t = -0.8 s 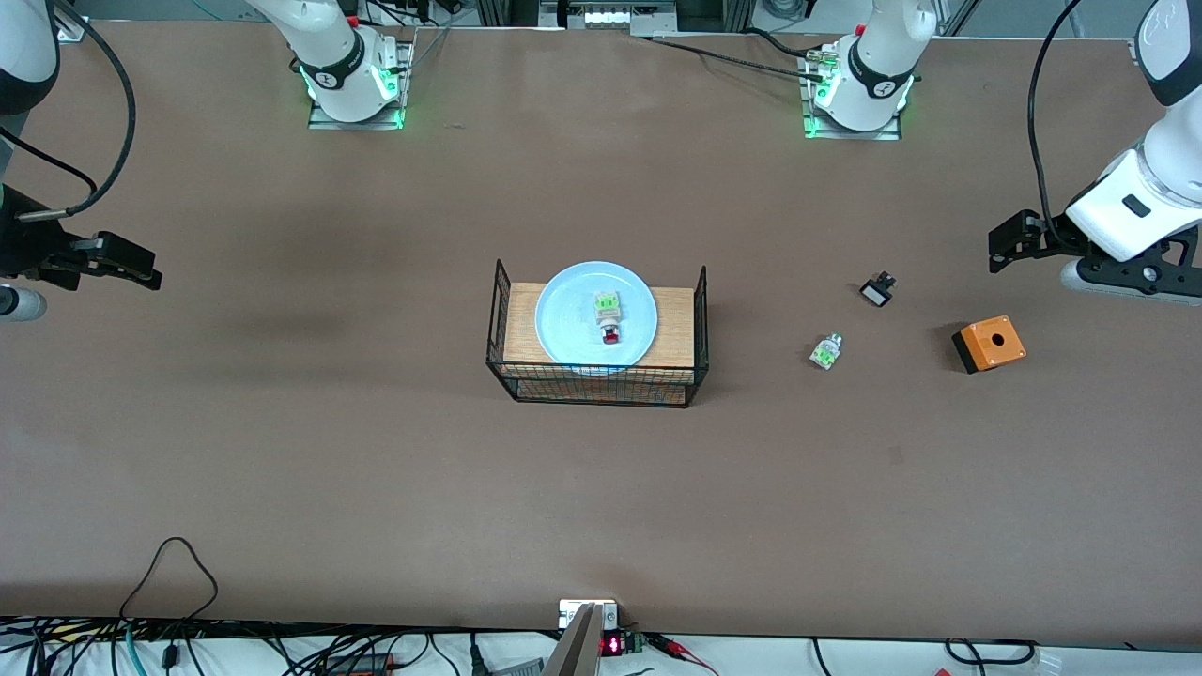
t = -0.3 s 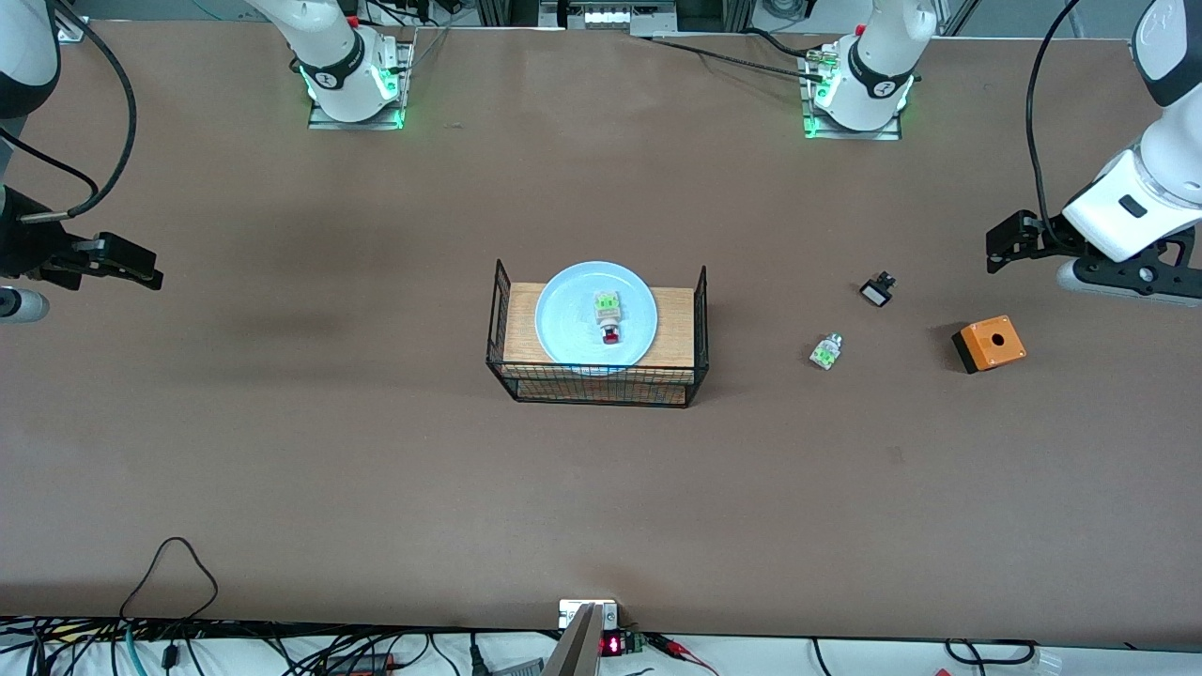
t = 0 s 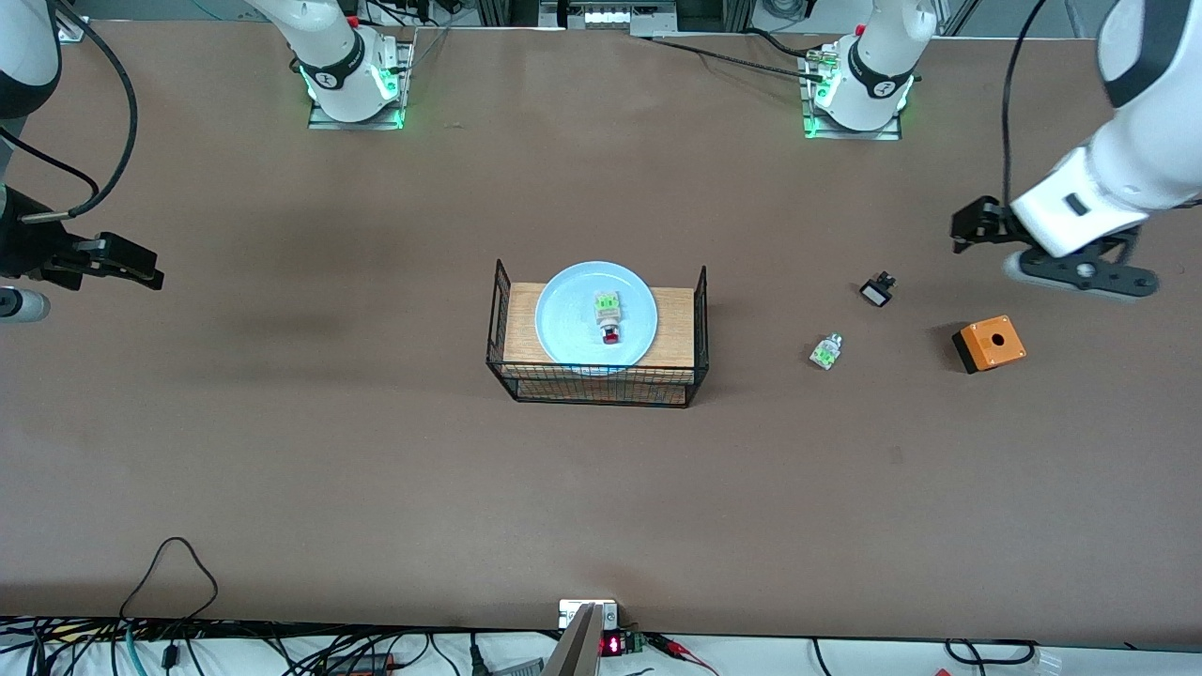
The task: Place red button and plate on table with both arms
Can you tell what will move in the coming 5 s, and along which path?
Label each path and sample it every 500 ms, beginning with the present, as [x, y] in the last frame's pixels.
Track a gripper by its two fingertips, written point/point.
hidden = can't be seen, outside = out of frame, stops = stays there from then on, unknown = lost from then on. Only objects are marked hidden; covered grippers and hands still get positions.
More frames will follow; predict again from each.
red button with white and green body: [608, 315] [608, 315] [608, 315] [608, 315] [608, 315] hidden hidden hidden hidden [894, 386] [894, 385]
robot's left gripper: [957, 247]/[1030, 261] [853, 222]/[920, 239] [639, 252]/[704, 255] [582, 297]/[640, 298] [588, 309]/[633, 309] [596, 311]/[621, 312] [722, 301]/[752, 300] [872, 372]/[899, 378] [902, 386]/[924, 396] [883, 377]/[905, 388] [894, 363]/[943, 386]
robot's right gripper: [82, 283]/[157, 283] [85, 283]/[160, 283] [92, 286]/[167, 286] [99, 281]/[172, 280] [100, 281]/[173, 280] [115, 282]/[187, 280] [203, 249]/[268, 250] [444, 202]/[499, 232] [520, 266]/[564, 303] [533, 280]/[572, 318] [542, 279]/[573, 310]

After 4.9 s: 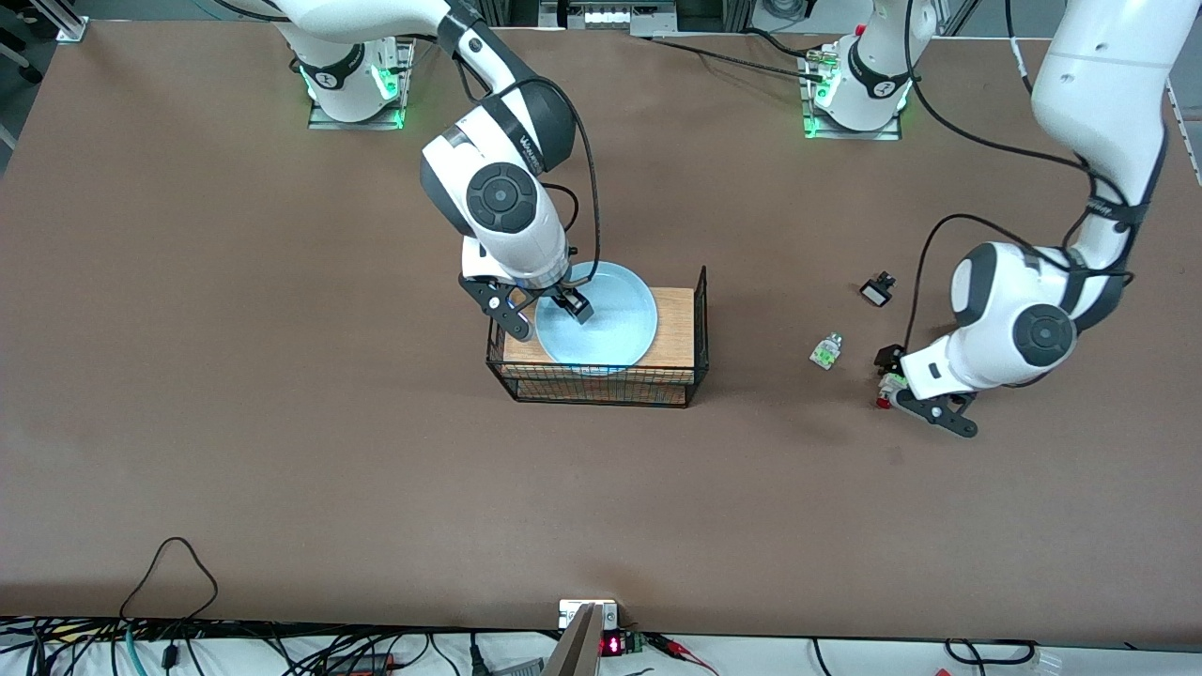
light blue plate: [595, 317] [605, 318] [595, 313] [555, 297] [510, 286] [442, 301] [374, 316] [334, 326] stops
robot's left gripper: [883, 371]/[926, 392] [888, 320]/[946, 343] [889, 288]/[958, 303] [924, 284]/[997, 293] [964, 267]/[1040, 271] stops
robot's right gripper: [540, 278]/[575, 313] [551, 289]/[566, 303] [560, 291]/[564, 295] [555, 260]/[556, 262] [420, 268]/[422, 269] [288, 303]/[290, 303] [265, 329]/[267, 329] [278, 332]/[282, 332] [237, 326]/[276, 325] [190, 300]/[252, 300] [83, 264]/[159, 268]

